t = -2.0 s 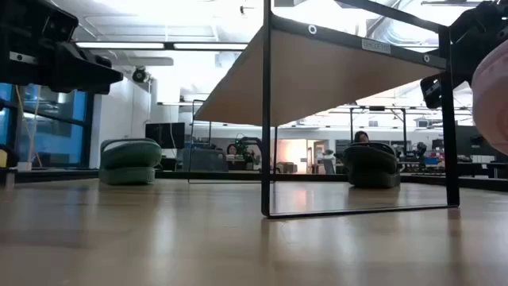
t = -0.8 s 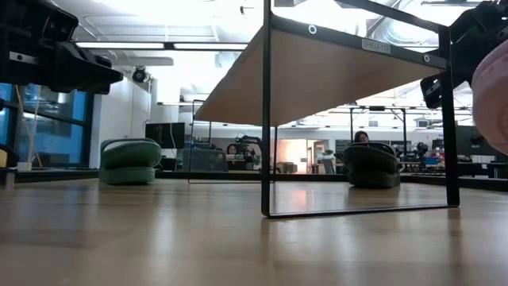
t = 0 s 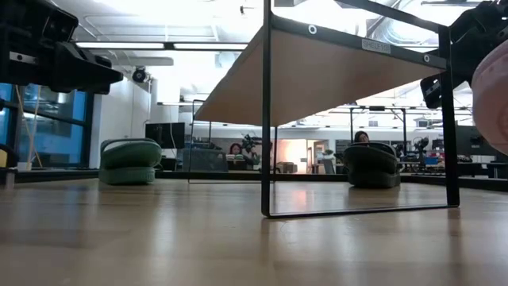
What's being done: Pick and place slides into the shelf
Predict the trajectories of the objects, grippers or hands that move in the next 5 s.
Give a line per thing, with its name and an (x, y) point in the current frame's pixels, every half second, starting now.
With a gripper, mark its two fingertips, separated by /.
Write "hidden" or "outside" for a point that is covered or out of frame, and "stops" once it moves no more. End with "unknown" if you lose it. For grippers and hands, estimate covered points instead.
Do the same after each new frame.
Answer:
robot's left gripper: (120, 78)/(120, 78) (120, 78)/(120, 78) (120, 78)/(120, 78) (120, 78)/(120, 78) (123, 59)/(123, 59) (125, 65)/(125, 65) (128, 69)/(128, 69) stops
robot's right gripper: (416, 56)/(416, 56) (416, 57)/(416, 57) (416, 57)/(416, 57) (416, 57)/(416, 57) (409, 38)/(409, 38) (395, 44)/(395, 44) (401, 11)/(401, 11) outside (396, 6)/(396, 6) (382, 31)/(382, 31) (378, 59)/(378, 60)

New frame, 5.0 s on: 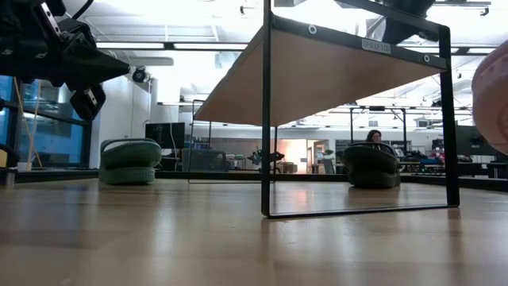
robot's right gripper: (378, 59)/(378, 60) (375, 82)/(375, 82) (375, 93)/(376, 94) (372, 91)/(376, 99) (379, 118)/(383, 127) (367, 124)/(371, 132) (367, 131)/(371, 140) (364, 135)/(368, 144) (373, 140)/(376, 149) (368, 146)/(371, 154) (367, 142)/(370, 151)

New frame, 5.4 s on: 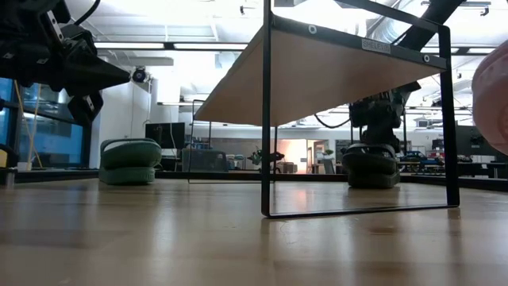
stacked dark green slides: (371, 166) (371, 166) (369, 163) (364, 151) (358, 126) (364, 103) (369, 79) (364, 52) (360, 25) (359, 10) (367, 2)
robot's right gripper: (366, 146)/(369, 155) (367, 149)/(367, 150) (366, 149)/(366, 149) (357, 131)/(357, 132) (351, 109)/(351, 110) (353, 85)/(353, 85) (360, 58)/(360, 59) (354, 37)/(354, 38) (357, 12)/(357, 12) outside outside

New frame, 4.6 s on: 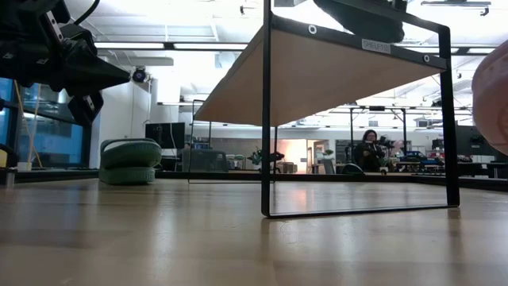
stacked dark green slides: (360, 8) (368, 0) (364, 0) (348, 3) (328, 7) (306, 11) (288, 12) (276, 18) (279, 36) (274, 42) (265, 40)
robot's left gripper: (128, 79)/(128, 79) (129, 79)/(128, 79) (128, 79)/(128, 79) (129, 79)/(128, 79) (127, 78)/(127, 78) (126, 77)/(126, 77) (123, 75)/(123, 75) (118, 77)/(118, 77) stops
robot's right gripper: outside outside outside outside outside outside outside outside (276, 9)/(276, 9) (280, 27)/(280, 28) (284, 6)/(284, 6)

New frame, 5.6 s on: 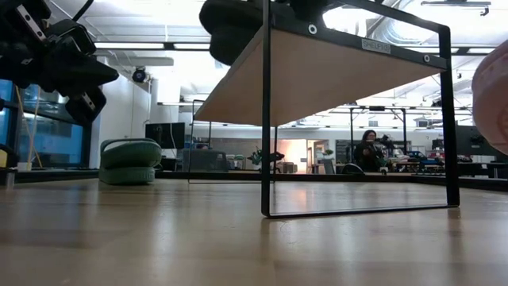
stacked dark green slides: (254, 37) (252, 46) (249, 54) (249, 52) (249, 56) (246, 59) stops
robot's left gripper: (115, 76)/(115, 76) (114, 77)/(114, 76) (113, 76)/(113, 76) (113, 76)/(113, 76) (113, 76)/(113, 76) (113, 77)/(113, 76) (113, 77)/(113, 76) (113, 76)/(113, 76) (113, 76)/(113, 76) (113, 77)/(113, 76) (124, 59)/(124, 59)
robot's right gripper: (268, 8)/(268, 8) (267, 17)/(267, 17) (265, 23)/(265, 23) (265, 22)/(265, 23) (263, 22)/(265, 29) (261, 28)/(264, 35) (261, 29)/(265, 38) (269, 23)/(274, 32) (294, 36)/(299, 43) (316, 32)/(321, 38) (339, 21)/(344, 26)

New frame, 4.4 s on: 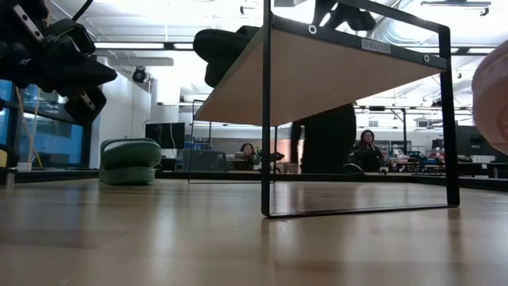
robot's left gripper: (113, 76)/(113, 76) (123, 59)/(123, 59) (126, 63)/(126, 63) (128, 70)/(128, 70) (128, 70)/(128, 70) (128, 70)/(128, 70) (126, 79)/(126, 79) stops
robot's right gripper: (313, 34)/(318, 40) (332, 25)/(337, 30) (376, 6)/(381, 11) outside outside outside outside outside outside outside outside

